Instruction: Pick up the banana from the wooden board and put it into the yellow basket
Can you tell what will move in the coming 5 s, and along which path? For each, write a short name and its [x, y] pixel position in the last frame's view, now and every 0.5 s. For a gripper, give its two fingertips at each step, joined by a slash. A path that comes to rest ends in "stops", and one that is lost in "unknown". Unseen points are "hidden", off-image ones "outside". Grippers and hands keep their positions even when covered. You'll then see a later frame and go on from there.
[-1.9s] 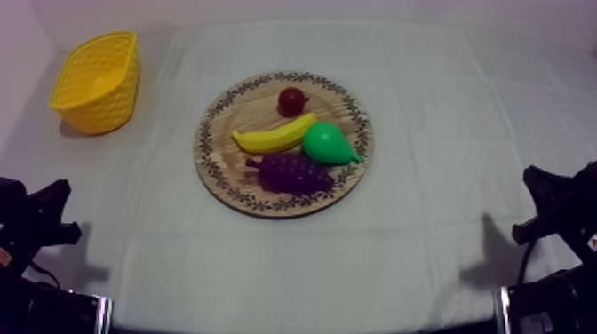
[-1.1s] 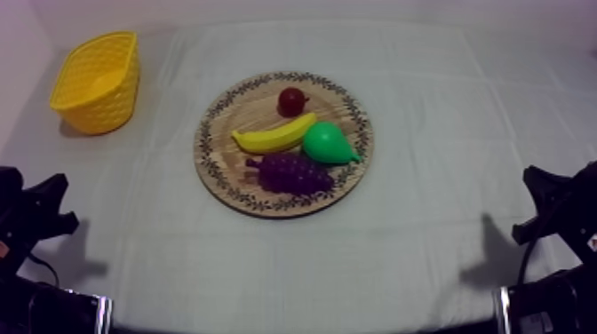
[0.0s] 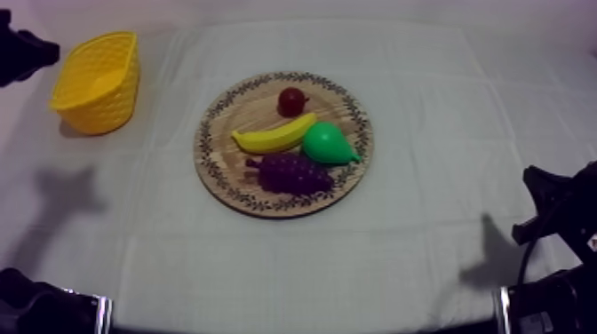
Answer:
left gripper: [56, 48]/[56, 59] [95, 7]/[97, 19] [148, 11]/[145, 24] [240, 5]/[234, 17] [285, 13]/[259, 31] [259, 28]/[241, 50] [257, 43]/[247, 59] [259, 76]/[254, 92] [262, 108]/[261, 126] [273, 123]/[276, 142] [278, 126]/[283, 148]

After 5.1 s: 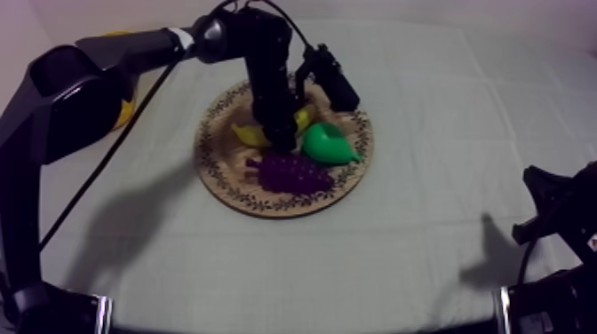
yellow toy banana: [273, 131] [270, 125] [264, 97] [240, 64] [188, 48] [138, 46] [109, 59] [98, 77] [94, 86] stops
red toy cherry: [293, 99] [298, 99] [310, 104] [318, 108] [307, 109] [292, 115] [297, 114] [309, 110] [303, 110] [298, 111] [310, 110]
left gripper: [279, 126]/[285, 148] [278, 121]/[285, 142] [273, 95]/[280, 116] [246, 62]/[254, 82] [191, 43]/[200, 61] [140, 38]/[154, 53] [107, 49]/[125, 60] [85, 71]/[106, 76] [77, 82]/[100, 82] [90, 55]/[95, 66] [78, 54]/[79, 69]

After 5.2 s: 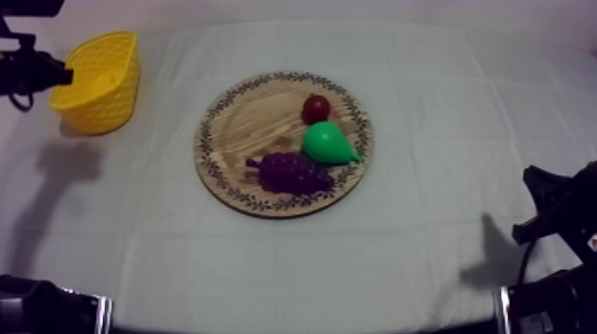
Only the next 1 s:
red toy cherry: [316, 109] [307, 108] [298, 114]
left gripper: [63, 65]/[71, 78] [59, 157]/[72, 203] [58, 184]/[78, 240]

